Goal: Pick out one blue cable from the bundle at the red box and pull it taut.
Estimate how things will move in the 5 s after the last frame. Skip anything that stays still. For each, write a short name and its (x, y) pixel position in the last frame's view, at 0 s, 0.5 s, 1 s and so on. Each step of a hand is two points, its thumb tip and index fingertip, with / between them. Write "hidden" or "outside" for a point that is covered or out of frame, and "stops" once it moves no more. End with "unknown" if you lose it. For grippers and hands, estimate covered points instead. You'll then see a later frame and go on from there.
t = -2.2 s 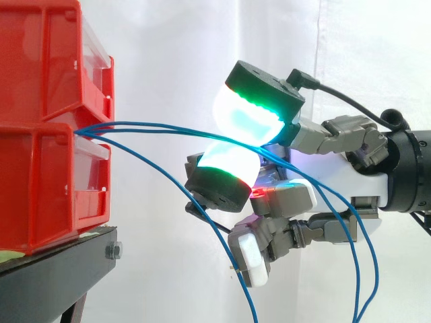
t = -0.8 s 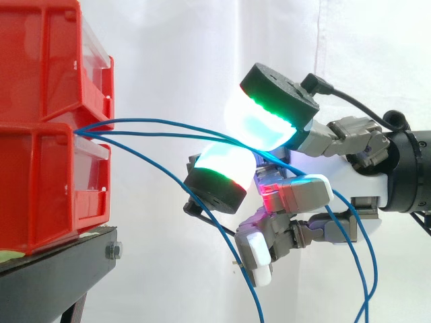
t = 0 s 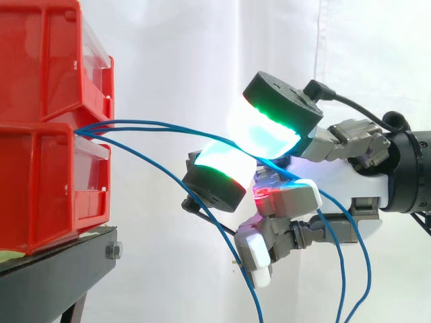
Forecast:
blue cable: (256, 157) (255, 157) (253, 158) (252, 158) (249, 158) (252, 158) (255, 157) (255, 155) (247, 150) (241, 148) (240, 148)
blue cable: (255, 156) (256, 159) (258, 162) (259, 165) (259, 167) (255, 165) (251, 158) (253, 156) (261, 159) (260, 163) (250, 166)
blue cable with tape marker: (196, 199) (195, 199) (195, 199) (192, 201) (182, 204) (183, 204) (189, 202) (192, 201) (192, 201) (186, 202) (179, 203)
robot hand with glowing fingertips: (255, 151)/(230, 145) (251, 150)/(228, 147) (248, 149)/(226, 148) (244, 149)/(223, 149) (238, 148)/(217, 148) (238, 148)/(218, 148) (238, 144)/(219, 142) (240, 144)/(220, 140) (242, 144)/(220, 140) (245, 148)/(219, 139) (251, 155)/(218, 138)

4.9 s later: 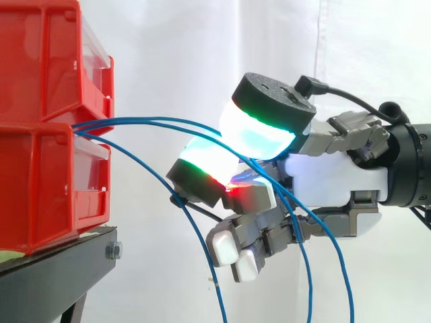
blue cable: (241, 149) (245, 145) (257, 137) (261, 132) (261, 132) (258, 137) (259, 139) (263, 137) (258, 138) (253, 139) (252, 123)
blue cable: (251, 164) (248, 173) (243, 177) (241, 179) (239, 181) (237, 184) (237, 185) (239, 184) (239, 184) (238, 185) (252, 175)
blue cable with tape marker: (180, 203) (178, 203) (183, 202) (189, 201) (191, 200) (190, 201) (189, 201) (192, 200) stops
robot hand with glowing fingertips: (249, 152)/(218, 138) (256, 165)/(216, 135) (254, 158)/(213, 128) (243, 135)/(211, 127) (244, 127)/(209, 127) (239, 126)/(207, 128) (233, 124)/(206, 128) (230, 119)/(207, 127) (229, 120)/(211, 126) (230, 124)/(214, 126) (228, 108)/(214, 109)

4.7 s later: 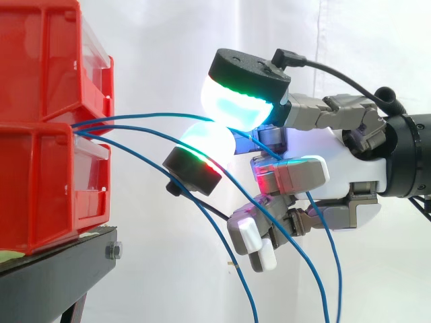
blue cable: (253, 139) (251, 112) (273, 116) (288, 123) (288, 145) (295, 152) (291, 126) (290, 117) stops
blue cable: (238, 185) (261, 168) (277, 179) (293, 187) (289, 177) (249, 185) (236, 187) stops
blue cable with tape marker: (194, 200) (196, 198) (197, 197) (198, 197) stops
robot hand with glowing fingertips: (230, 124)/(214, 127) (228, 96)/(213, 98) (251, 103)/(236, 104) (270, 113)/(255, 113) (290, 143)/(276, 146) (343, 157)/(328, 163) (348, 133)/(332, 137) (346, 126)/(328, 129) stops

